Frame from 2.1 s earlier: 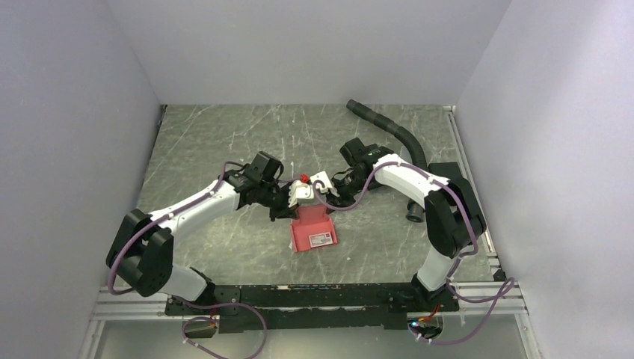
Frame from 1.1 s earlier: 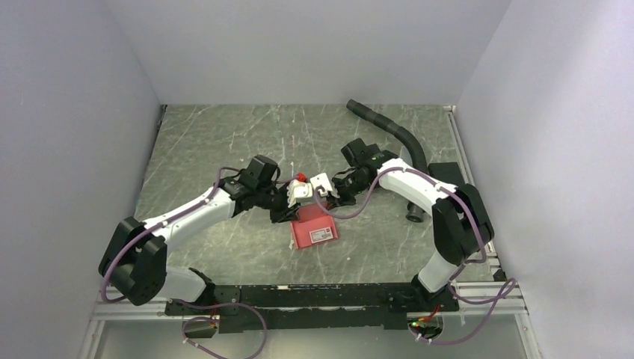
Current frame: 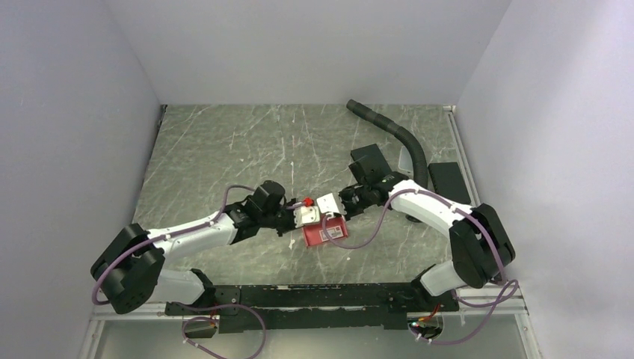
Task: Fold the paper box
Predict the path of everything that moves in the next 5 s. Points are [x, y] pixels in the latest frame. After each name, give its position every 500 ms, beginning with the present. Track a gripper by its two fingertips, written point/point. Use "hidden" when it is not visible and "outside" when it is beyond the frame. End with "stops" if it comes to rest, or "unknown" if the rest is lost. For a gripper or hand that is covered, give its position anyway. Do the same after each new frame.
red paper box: [325, 230] [332, 233] [332, 235] [330, 237] [328, 238] [327, 239] [330, 243] stops
robot's left gripper: [304, 220]/[304, 225] [306, 230]/[306, 237] [304, 234]/[305, 243] [302, 237]/[303, 247] [300, 224]/[306, 238] [306, 211]/[315, 223] [317, 220]/[325, 231] [320, 222]/[327, 233] [321, 226]/[328, 236] stops
robot's right gripper: [334, 212]/[334, 212] [347, 224]/[343, 217] [353, 234]/[345, 218] [350, 237]/[340, 217] [345, 242]/[333, 221] [345, 247]/[332, 227] [348, 249]/[335, 227] [354, 250]/[343, 229] [357, 254]/[346, 236] stops

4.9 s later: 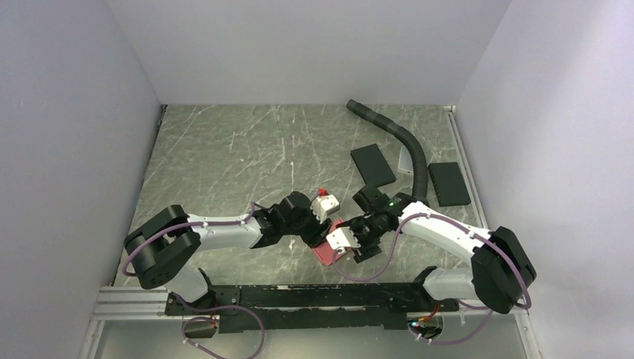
robot's left gripper: [323, 228]/[330, 238] [323, 229]/[330, 240] [322, 231]/[329, 242] [322, 232]/[330, 242] [321, 230]/[329, 241] [317, 229]/[327, 238] [305, 223]/[319, 233] [292, 241]/[310, 244] [309, 227]/[329, 239] [315, 228]/[331, 238] [316, 228]/[332, 237]
robot's right gripper: [359, 256]/[349, 238] [359, 257]/[349, 239] [359, 258]/[348, 240] [359, 255]/[349, 235] [354, 238]/[353, 224] [348, 238]/[349, 228] [348, 234]/[349, 230] [347, 234]/[349, 231] [347, 234]/[349, 231] [354, 221]/[358, 212] [359, 252]/[357, 248]

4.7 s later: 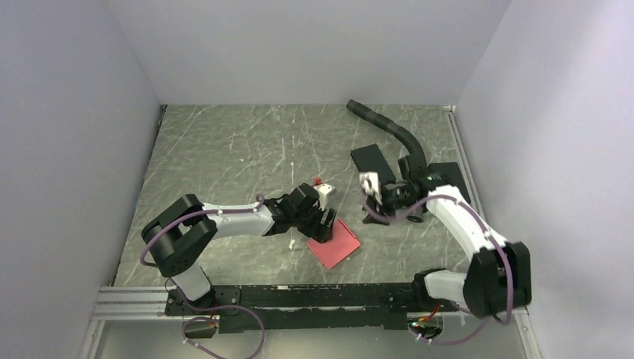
robot's left gripper: [315, 228]/[331, 238] [316, 228]/[332, 237] [317, 229]/[332, 238] [320, 230]/[334, 239] [320, 230]/[333, 238] [326, 231]/[336, 238] [328, 232]/[337, 238] [330, 232]/[339, 238] stops
robot's right gripper: [363, 221]/[363, 210] [339, 266]/[338, 265] [330, 265]/[329, 264] [329, 268]/[328, 267] [329, 268]/[328, 267] [327, 273]/[326, 272] [326, 265]/[326, 265] [324, 262]/[323, 261] [325, 262]/[324, 260] [349, 257]/[348, 254] [364, 258]/[364, 257]

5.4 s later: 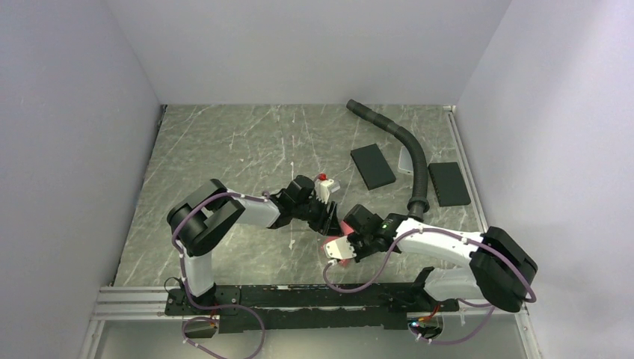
robot's left gripper: [333, 233]/[341, 238] [331, 232]/[339, 237] [330, 233]/[338, 237] [331, 233]/[339, 237] [331, 233]/[339, 236] [332, 232]/[338, 234] [310, 226]/[324, 231] [292, 224]/[311, 233] [323, 219]/[337, 227] [334, 219]/[342, 224] [318, 218]/[332, 223]
robot's right gripper: [363, 243]/[363, 242] [367, 233]/[367, 232] [368, 239]/[368, 238] [365, 232]/[364, 230] [368, 254]/[368, 253] [346, 255]/[345, 255] [364, 244]/[362, 238] [371, 242]/[370, 241] [365, 236]/[365, 236] [357, 228]/[357, 227] [366, 243]/[366, 242]

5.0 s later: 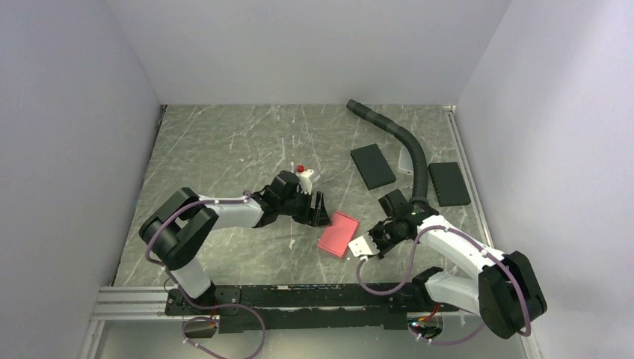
red paper box: [338, 234] [338, 235] [341, 236] [342, 235] [342, 236] [335, 232] [328, 228] [329, 226] [329, 222] [325, 213] [325, 213]
robot's left gripper: [316, 218]/[331, 223] [321, 238]/[330, 241] [327, 228]/[334, 230] [304, 214]/[317, 218] [309, 255]/[310, 255] [305, 224]/[306, 224] [285, 203]/[286, 203] [316, 252]/[316, 252] [321, 232]/[321, 232] [299, 213]/[299, 213] [252, 173]/[275, 176]
robot's right gripper: [366, 246]/[365, 245] [346, 261]/[346, 261] [331, 257]/[330, 256] [358, 239]/[356, 234] [374, 224]/[374, 224] [353, 237]/[353, 237] [355, 230]/[355, 230] [351, 199]/[352, 196] [342, 216]/[342, 215] [347, 214]/[348, 213] [381, 183]/[400, 163]

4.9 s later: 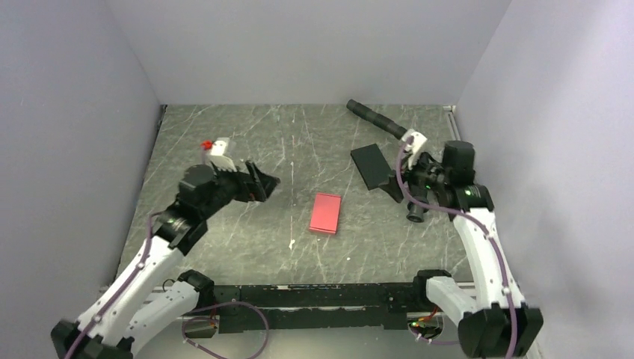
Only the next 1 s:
robot's left gripper: [255, 177]/[279, 180] [243, 183]/[268, 189] [235, 183]/[261, 190]
robot's right gripper: [379, 185]/[396, 164] [396, 170]/[420, 158] [399, 165]/[424, 159]

